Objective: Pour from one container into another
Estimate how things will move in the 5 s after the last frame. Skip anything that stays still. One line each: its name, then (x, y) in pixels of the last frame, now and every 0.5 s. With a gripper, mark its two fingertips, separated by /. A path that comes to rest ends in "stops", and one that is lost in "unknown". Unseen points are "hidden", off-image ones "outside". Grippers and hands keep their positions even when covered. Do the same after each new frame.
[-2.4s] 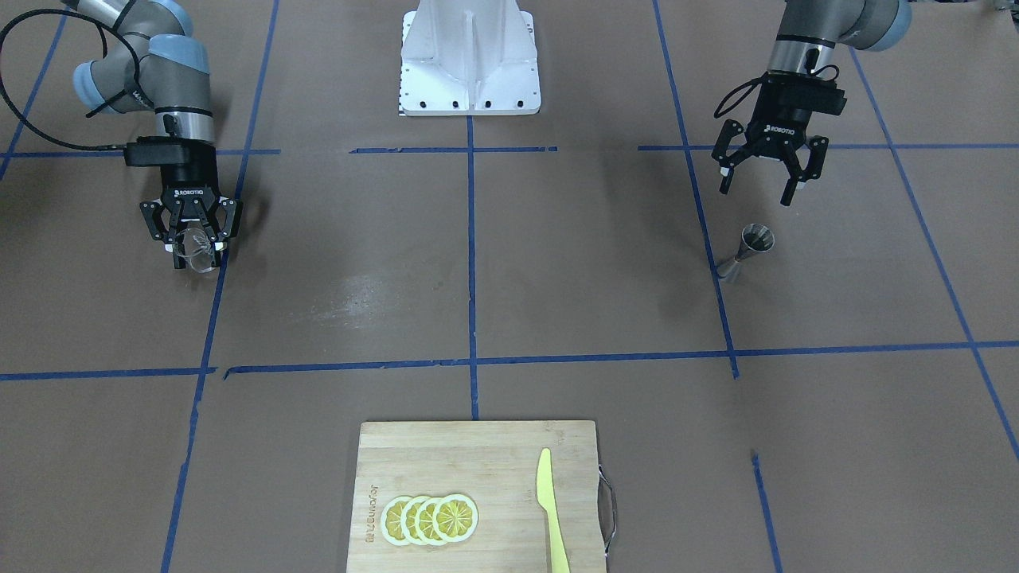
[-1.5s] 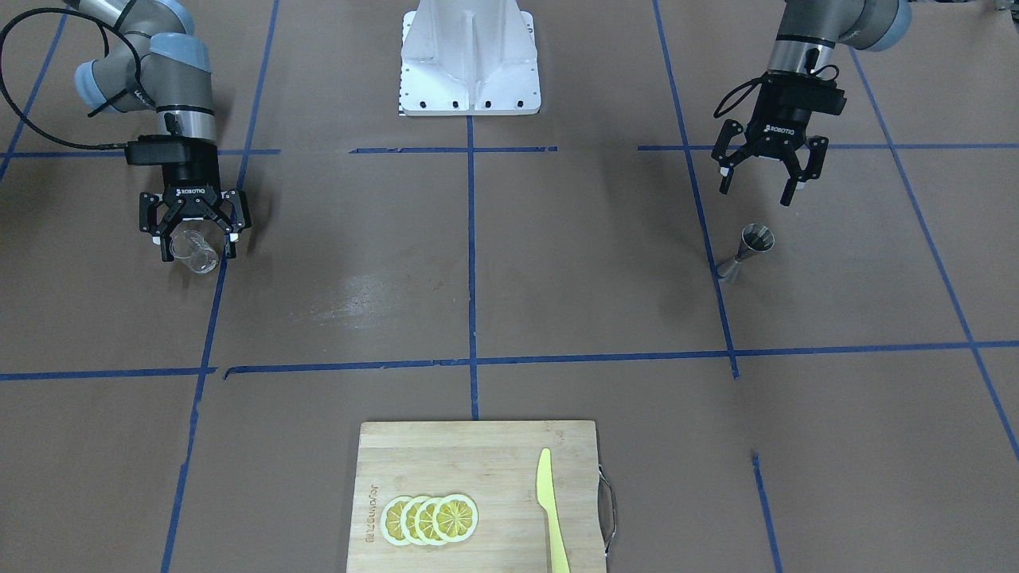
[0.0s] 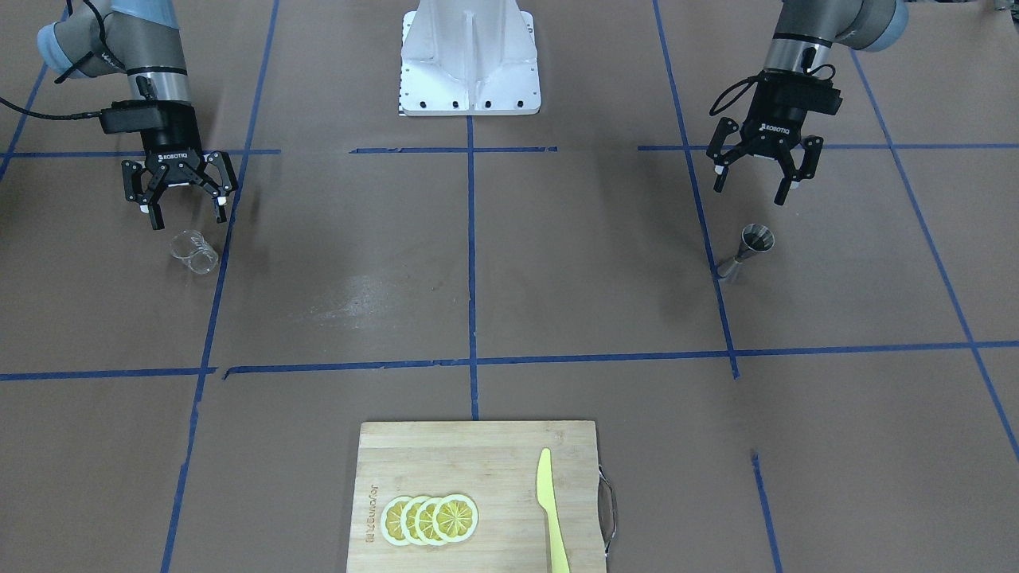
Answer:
robot's left gripper: (775, 205)/(719, 193) (765, 196)/(710, 180) (755, 176)/(702, 159) (755, 155)/(702, 142) (761, 119)/(706, 107) (790, 100)/(729, 91) (830, 110)/(759, 100) (964, 169)/(881, 148) outside outside outside
robot's right gripper: (220, 224)/(162, 230) (221, 189)/(166, 199) (215, 157)/(162, 169) (176, 143)/(124, 151) (118, 140)/(58, 146) (46, 158)/outside outside outside outside outside outside

